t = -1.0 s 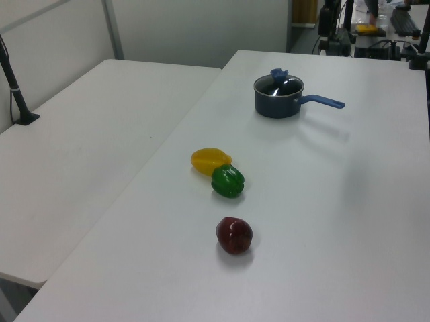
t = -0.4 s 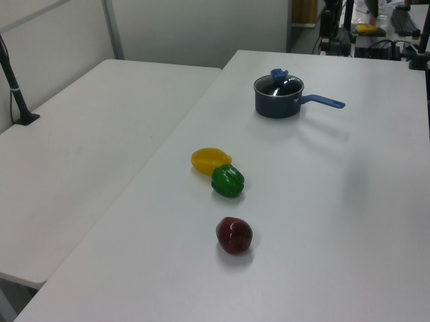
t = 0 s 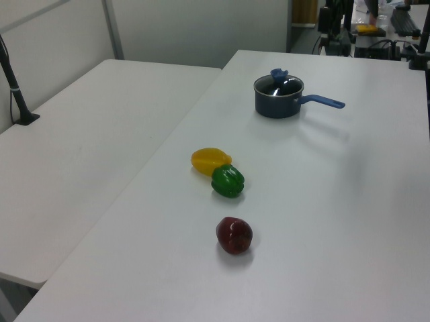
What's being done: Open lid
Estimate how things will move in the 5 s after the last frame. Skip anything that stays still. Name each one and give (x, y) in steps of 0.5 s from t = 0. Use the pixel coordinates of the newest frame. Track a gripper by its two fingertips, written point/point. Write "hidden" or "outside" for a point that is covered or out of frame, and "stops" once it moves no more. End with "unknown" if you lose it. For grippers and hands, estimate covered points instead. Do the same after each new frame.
glass lid with blue knob: (279, 84) (279, 84) (279, 84) (279, 84) (279, 84) (279, 84) (279, 84) (278, 83) (278, 81) (283, 70) (314, 59)
gripper: (334, 34)/(324, 46) (314, 38)/(303, 49) (295, 57)/(283, 68) (290, 65)/(277, 75) (289, 66)/(275, 75) (288, 71)/(274, 80) (285, 69)/(272, 78) (283, 70)/(272, 79) (281, 71)/(273, 78) (283, 56)/(275, 63) (317, 46)/(308, 53)

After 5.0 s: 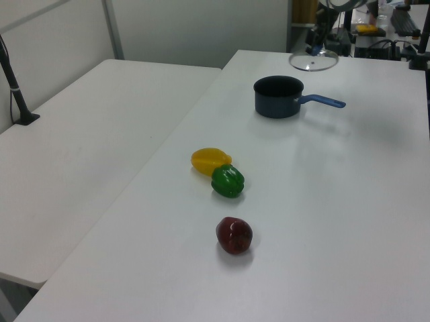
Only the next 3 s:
glass lid with blue knob: (314, 59) (336, 77) (331, 85) stops
gripper: (316, 46)/(307, 52) (339, 66)/(331, 72) (335, 73)/(327, 80) (335, 68)/(323, 78) (320, 45)/(307, 55) (314, 37)/(302, 49) (327, 42)/(318, 55)

